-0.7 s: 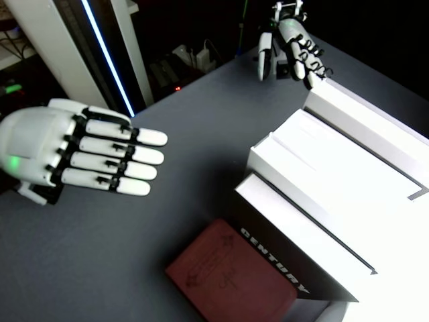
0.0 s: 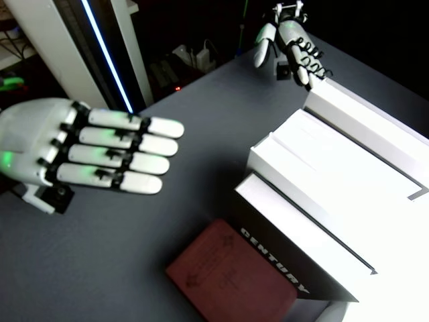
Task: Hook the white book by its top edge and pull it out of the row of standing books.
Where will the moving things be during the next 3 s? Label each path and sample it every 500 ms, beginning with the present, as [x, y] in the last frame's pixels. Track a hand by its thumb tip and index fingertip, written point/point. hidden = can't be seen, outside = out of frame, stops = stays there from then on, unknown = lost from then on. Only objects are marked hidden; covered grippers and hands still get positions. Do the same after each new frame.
white book: [307, 207] [307, 207] [307, 207] [286, 179] [247, 165] [234, 174] [233, 174]
left robot hand: [133, 129]/[183, 129] [177, 136]/[245, 125] [216, 145]/[284, 142] [193, 113]/[257, 106] [153, 100]/[199, 107] [136, 107]/[173, 131] [125, 107]/[166, 135]
right robot hand: [257, 66]/[308, 88] [259, 68]/[309, 87] [259, 70]/[306, 89] [263, 68]/[314, 85] [268, 63]/[321, 77] [270, 60]/[324, 73] [270, 59]/[324, 71]

